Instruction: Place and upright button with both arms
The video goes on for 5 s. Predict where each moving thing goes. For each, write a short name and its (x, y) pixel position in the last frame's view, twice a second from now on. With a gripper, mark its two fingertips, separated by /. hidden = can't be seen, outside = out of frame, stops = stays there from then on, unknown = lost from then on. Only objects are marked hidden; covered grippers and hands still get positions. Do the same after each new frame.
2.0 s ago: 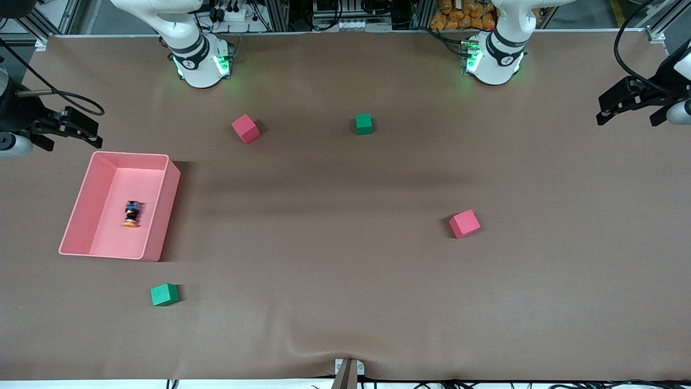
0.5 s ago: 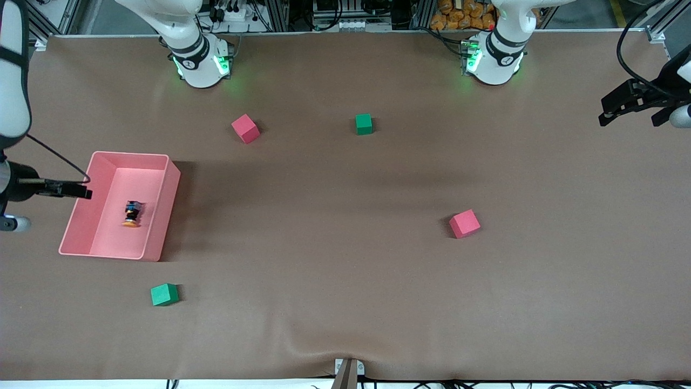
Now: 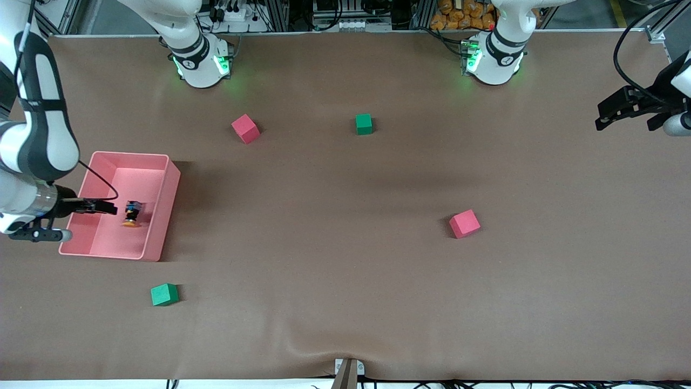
black push button with orange cap: (132, 213) (132, 213) (131, 213) (130, 214) (128, 215) (113, 216) (184, 223) (271, 217) (344, 210) (350, 208) (351, 207)
robot's left gripper: (599, 127)/(647, 127) (600, 128)/(648, 127) (604, 127)/(653, 126) (618, 130)/(668, 127) (620, 136)/(670, 133) (619, 135)/(668, 133) (617, 136)/(667, 134) (603, 143)/(652, 142) (584, 151)/(628, 152) (542, 167)/(582, 170) (464, 178)/(500, 182)
robot's right gripper: (85, 210)/(114, 211) (96, 212)/(124, 213) (108, 213)/(134, 213) (121, 213)/(143, 214) (126, 215)/(135, 215) (108, 216)/(118, 216) (177, 224)/(188, 225) (286, 235)/(296, 235) (342, 211)/(352, 211) (343, 208)/(358, 207) (328, 224)/(358, 224)

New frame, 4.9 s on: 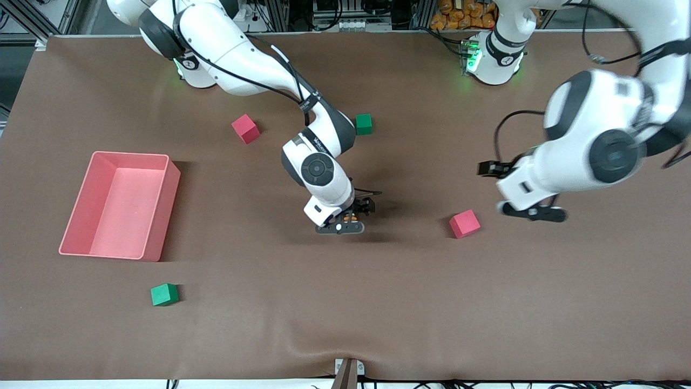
black push button with orange cap: (351, 207) (351, 207) (351, 207) hidden hidden hidden hidden hidden (330, 216) (339, 226) (338, 228)
robot's left gripper: (484, 174)/(521, 178) (422, 190)/(455, 194) (377, 204)/(407, 209) (345, 205)/(373, 208) (339, 203)/(363, 205) (342, 202)/(358, 203) (344, 203)/(354, 203) (326, 205)/(336, 203) (320, 212)/(330, 208) (330, 227)/(340, 222) (330, 233)/(340, 229)
robot's right gripper: (337, 215)/(365, 213) (277, 247)/(308, 252) (150, 239)/(183, 248) (82, 197)/(119, 204) (65, 166)/(101, 176) (64, 145)/(101, 152) (38, 139)/(83, 144) (43, 137)/(86, 141) stops

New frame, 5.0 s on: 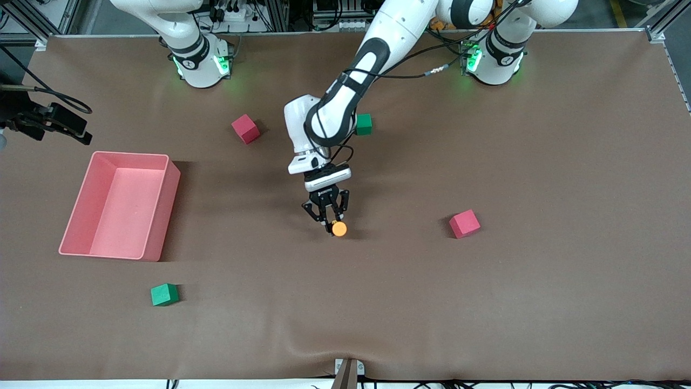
robot's left gripper: (330, 232)/(340, 228) (328, 227)/(338, 224) (334, 229)/(344, 226) (326, 221)/(343, 216) (321, 206)/(345, 196) (314, 182)/(339, 169) (304, 158)/(332, 146) (323, 163)/(358, 149) (419, 190)/(459, 174) (514, 199)/(559, 192) (560, 155)/(605, 151)

